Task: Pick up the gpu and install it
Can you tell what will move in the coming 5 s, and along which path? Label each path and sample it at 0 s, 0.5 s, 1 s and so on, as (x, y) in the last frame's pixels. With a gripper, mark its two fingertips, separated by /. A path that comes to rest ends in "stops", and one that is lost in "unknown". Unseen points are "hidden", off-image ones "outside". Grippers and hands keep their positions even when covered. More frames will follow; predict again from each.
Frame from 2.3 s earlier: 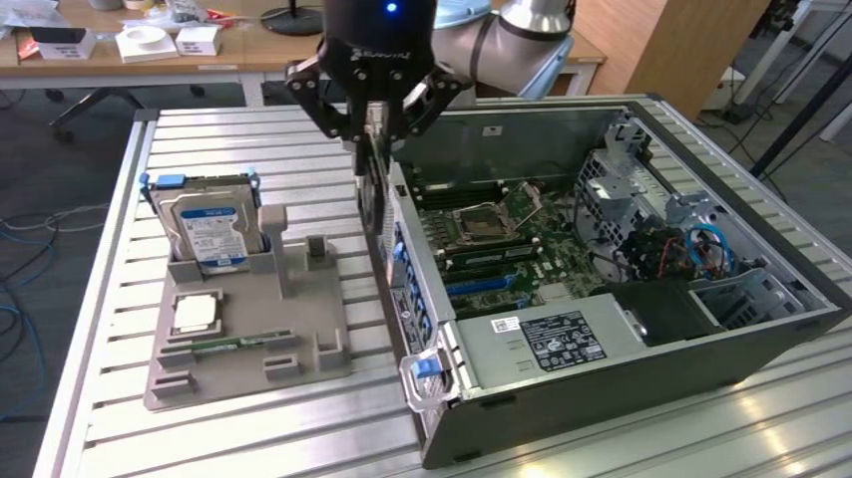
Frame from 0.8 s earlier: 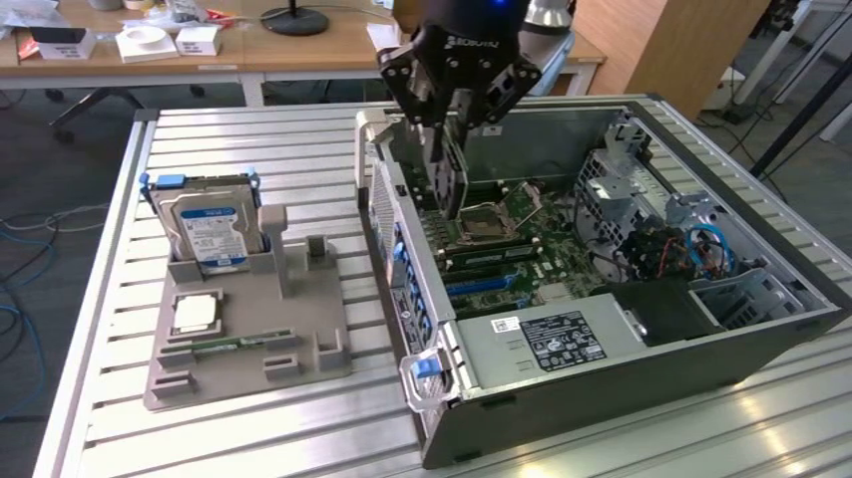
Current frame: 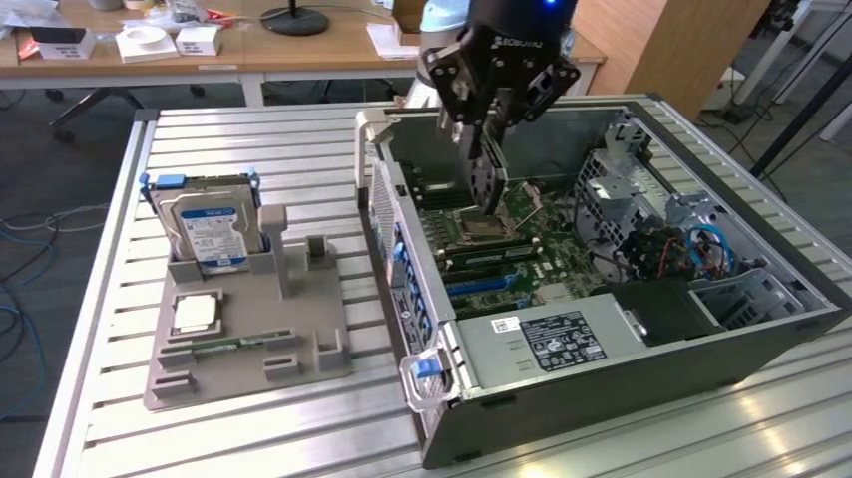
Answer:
graphics card: (482, 161) (503, 158) (519, 156) (527, 155) (536, 153) (544, 152) stops
gripper: (488, 153)/(472, 154) (510, 151)/(494, 152) (530, 150)/(515, 150) (543, 151)/(527, 151) (546, 152)/(531, 153) (554, 151)/(539, 152) stops

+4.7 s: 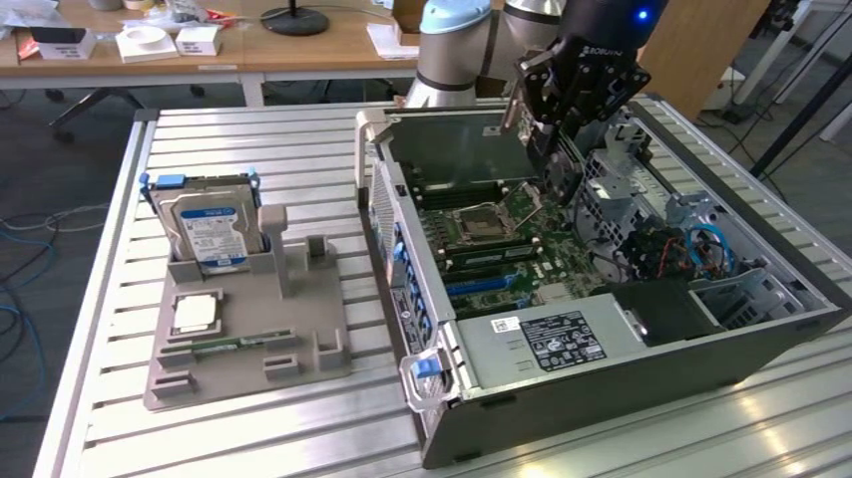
graphics card: (547, 151) (545, 150) (544, 149) (541, 148) (538, 147) (536, 146) (533, 146) (531, 147) (529, 147) stops

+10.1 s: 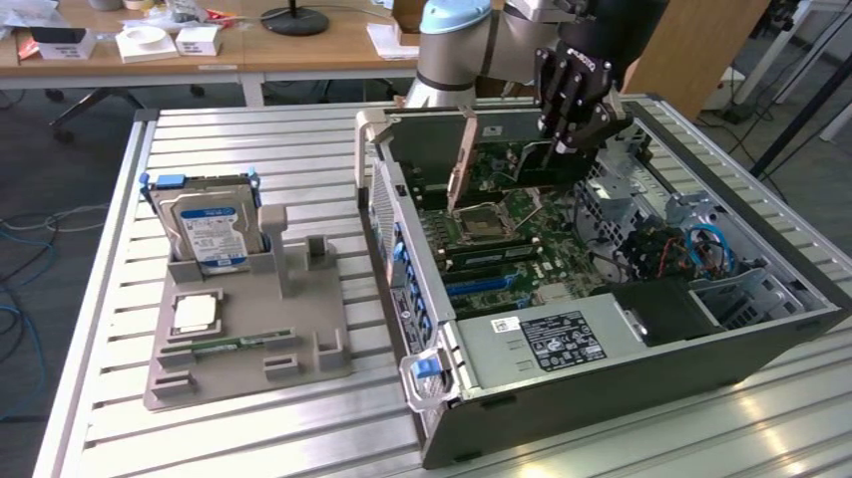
graphics card: (520, 163) (520, 163) (520, 163) (520, 163) (518, 167) (516, 172) (515, 180) (513, 189) (512, 197) (511, 204) (509, 209)
gripper: (541, 155)/(549, 165) (542, 155)/(549, 165) (542, 155)/(549, 165) (542, 155)/(549, 165) (538, 158)/(546, 168) (536, 164)/(543, 174) (534, 172)/(541, 182) (533, 180)/(540, 191) (532, 190)/(539, 200) (531, 198)/(538, 208) (529, 204)/(535, 214)

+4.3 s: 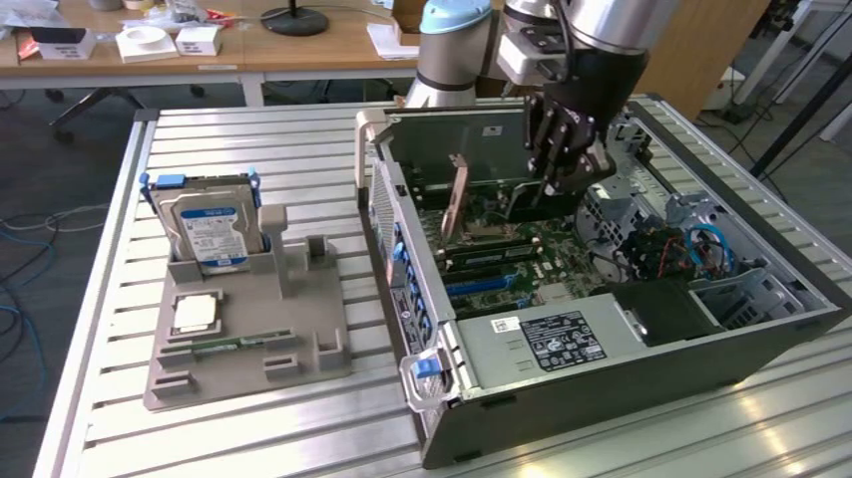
graphics card: (511, 202) (510, 207) (508, 213) (507, 218) (505, 223) (503, 227) (501, 232) (499, 236) (498, 240) stops
gripper: (532, 195)/(539, 205) (530, 201)/(537, 212) (528, 207)/(534, 217) (530, 210)/(537, 220) (530, 210)/(537, 220) (527, 215)/(533, 225) (521, 221)/(527, 231) (518, 226)/(525, 236) (517, 230)/(523, 241) stops

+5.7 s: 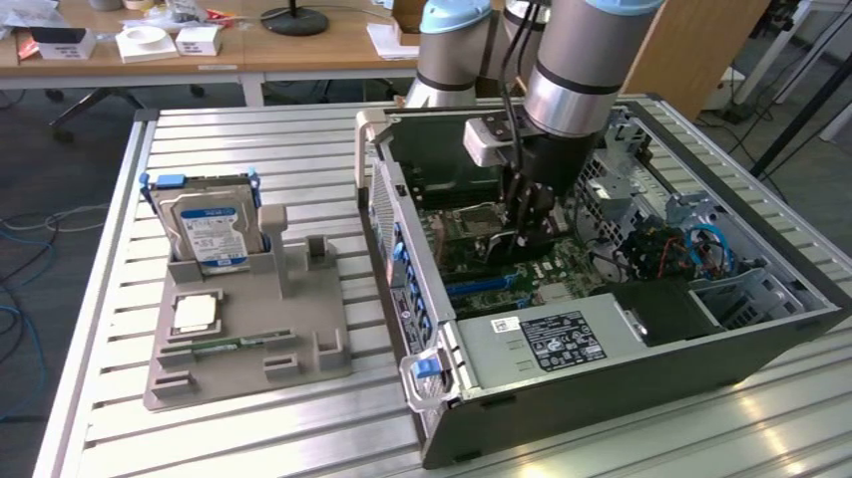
graphics card: (490, 250) (489, 252) (487, 254) (486, 256) (485, 258) (483, 259) (482, 260) stops
gripper: (507, 241)/(513, 251) (504, 245)/(509, 256) (503, 246)/(509, 256) (501, 248)/(507, 258) (500, 249)/(506, 259) (498, 251)/(504, 262) (496, 253)/(502, 263) stops

